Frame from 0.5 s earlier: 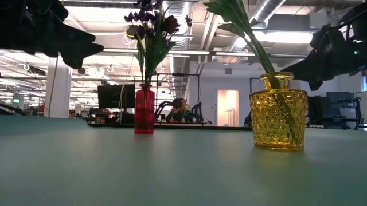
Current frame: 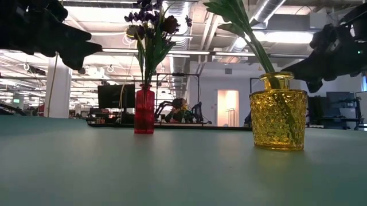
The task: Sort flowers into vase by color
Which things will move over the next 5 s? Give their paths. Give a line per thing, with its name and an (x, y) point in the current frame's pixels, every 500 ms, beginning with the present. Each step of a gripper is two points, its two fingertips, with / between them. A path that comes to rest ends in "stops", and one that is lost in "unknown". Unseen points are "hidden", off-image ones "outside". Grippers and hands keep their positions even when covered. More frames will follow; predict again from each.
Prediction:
robot's left gripper: (100, 47)/(91, 38) (102, 50)/(95, 43) (101, 58)/(95, 53) (99, 43)/(89, 36) (94, 30)/(83, 22) (95, 36)/(85, 30) (94, 55)/(84, 52) (94, 64)/(86, 59) stops

